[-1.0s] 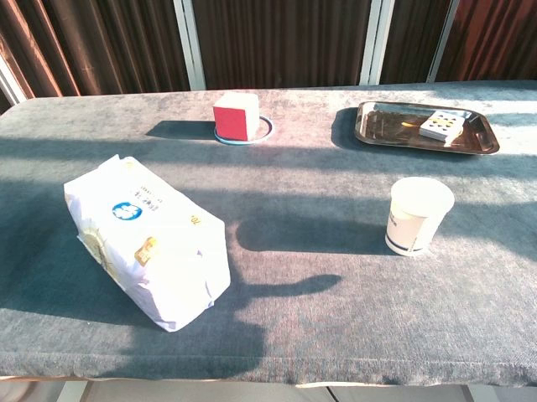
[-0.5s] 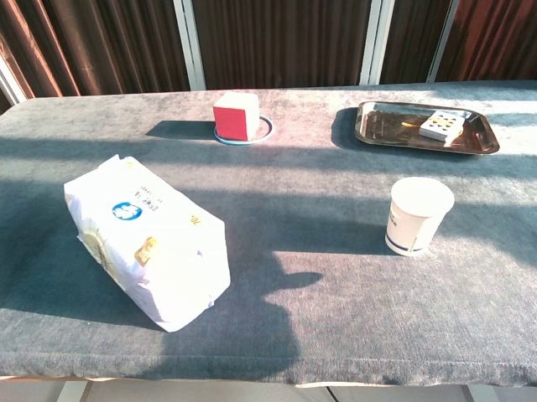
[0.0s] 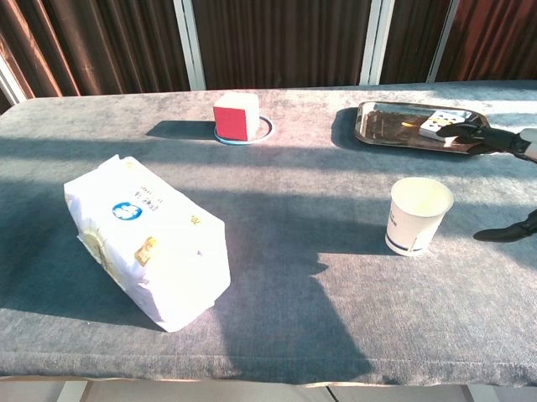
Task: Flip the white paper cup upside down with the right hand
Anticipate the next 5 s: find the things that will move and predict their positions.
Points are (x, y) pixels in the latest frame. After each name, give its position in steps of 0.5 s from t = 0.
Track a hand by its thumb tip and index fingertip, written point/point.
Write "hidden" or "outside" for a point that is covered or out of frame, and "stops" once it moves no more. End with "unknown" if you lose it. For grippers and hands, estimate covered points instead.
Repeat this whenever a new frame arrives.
white paper cup: (417, 215) (417, 215) (424, 212) (445, 191) (472, 189) (454, 221) (439, 214) (444, 215) (443, 181) (463, 182) (470, 190)
right robot hand: (475, 236)/(437, 133) (433, 247)/(399, 159) (426, 236)/(403, 177) (447, 217)/(422, 163) (489, 212)/(443, 165) (492, 238)/(435, 186) (492, 234)/(437, 179) (473, 222)/(446, 188) (473, 178)/(440, 146) (483, 171)/(443, 161) (485, 176)/(443, 175)

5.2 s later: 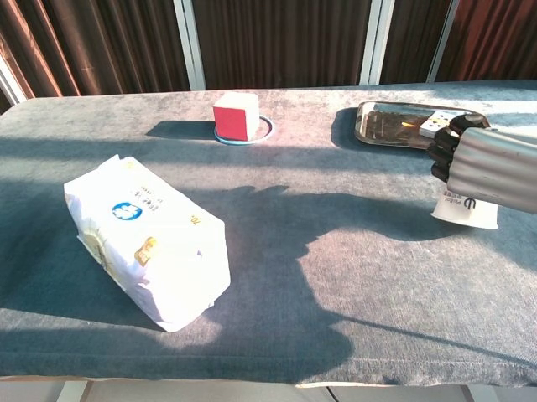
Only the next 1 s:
white paper cup: (468, 195) (465, 215) (463, 214)
right robot hand: (484, 181)/(443, 179) (478, 178)/(409, 157) (469, 118)/(475, 98)

